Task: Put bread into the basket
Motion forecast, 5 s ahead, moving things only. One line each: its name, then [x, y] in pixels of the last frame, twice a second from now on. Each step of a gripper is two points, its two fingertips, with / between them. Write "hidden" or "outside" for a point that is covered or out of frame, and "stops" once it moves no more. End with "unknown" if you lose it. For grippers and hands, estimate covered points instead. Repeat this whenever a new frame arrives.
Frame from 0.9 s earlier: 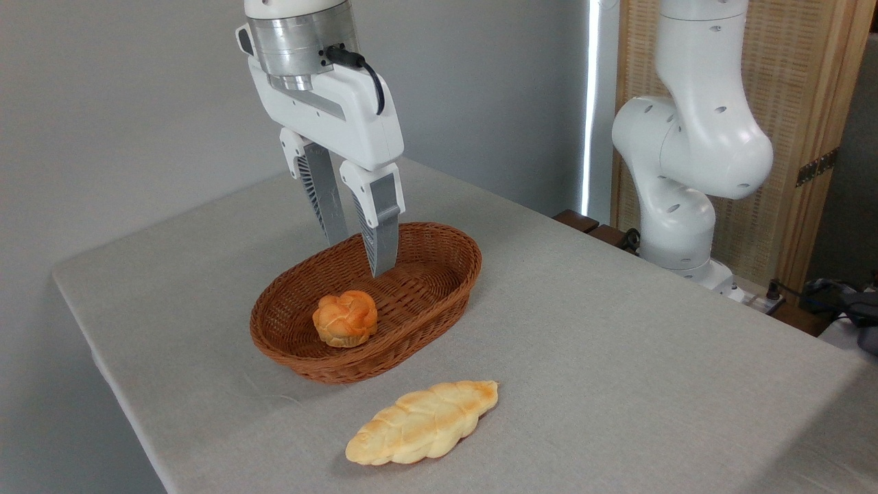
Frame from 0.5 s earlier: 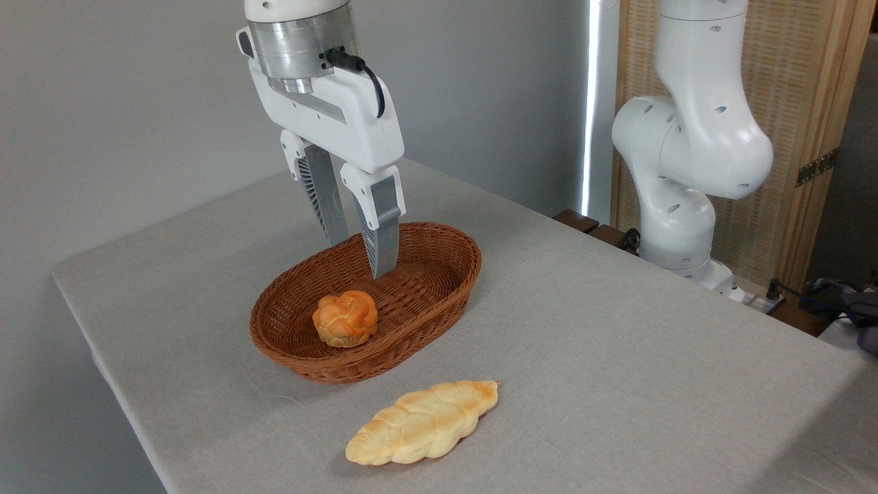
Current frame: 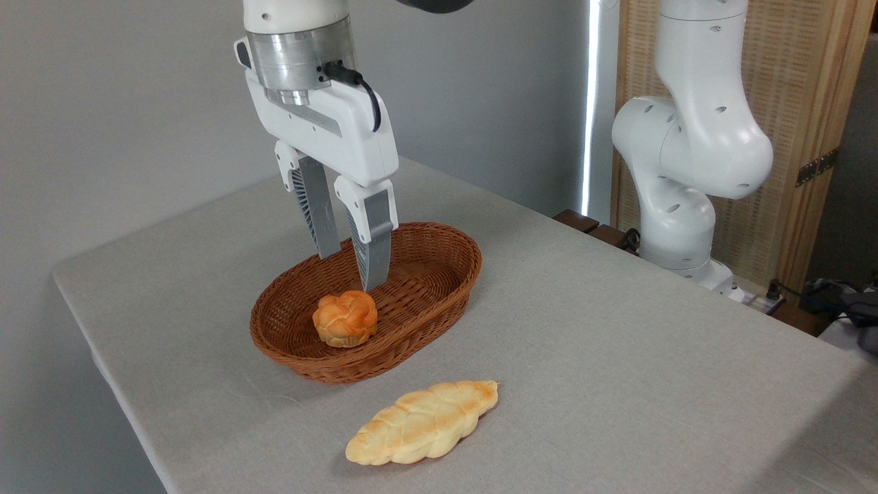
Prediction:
long pale bread roll: [424, 423] [424, 423] [423, 423] [423, 424] [426, 427] [426, 424] [434, 428] [437, 428] [439, 428] [430, 413] [414, 371]
robot gripper: [329, 257]/[373, 290] [336, 320]/[379, 354] [357, 367]/[395, 401] [378, 413]/[412, 448] [382, 429]/[419, 469] [380, 426]/[424, 469] [388, 432]/[438, 474] [396, 436]/[436, 469] [403, 440]/[433, 464] [394, 423]/[421, 443] [377, 375]/[406, 395]

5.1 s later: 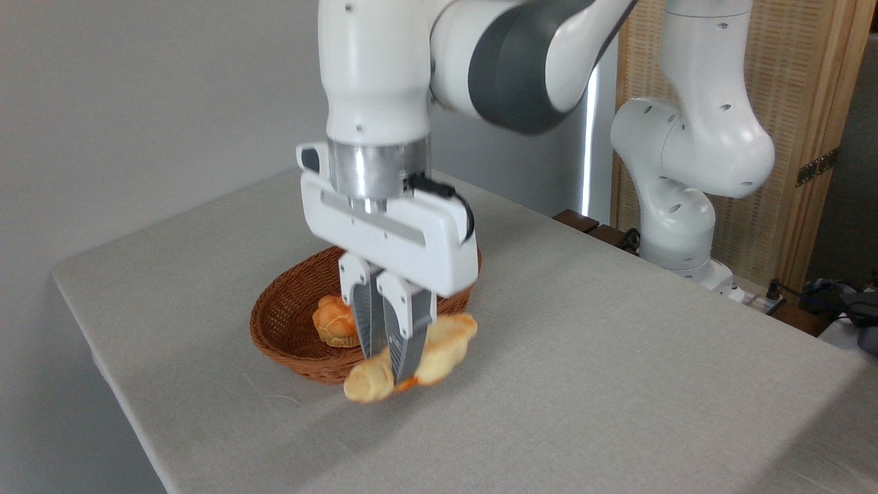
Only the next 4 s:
long pale bread roll: [412, 358] [383, 237] [381, 209] [386, 214] [378, 242] [377, 285] [394, 312] stops
robot gripper: [375, 361]/[403, 380] [347, 242]/[372, 259] [347, 213]/[369, 231] [350, 217]/[377, 237] [351, 219]/[381, 241] [353, 221]/[382, 240] [348, 214]/[382, 236] [324, 209]/[366, 233] [294, 210]/[340, 235]

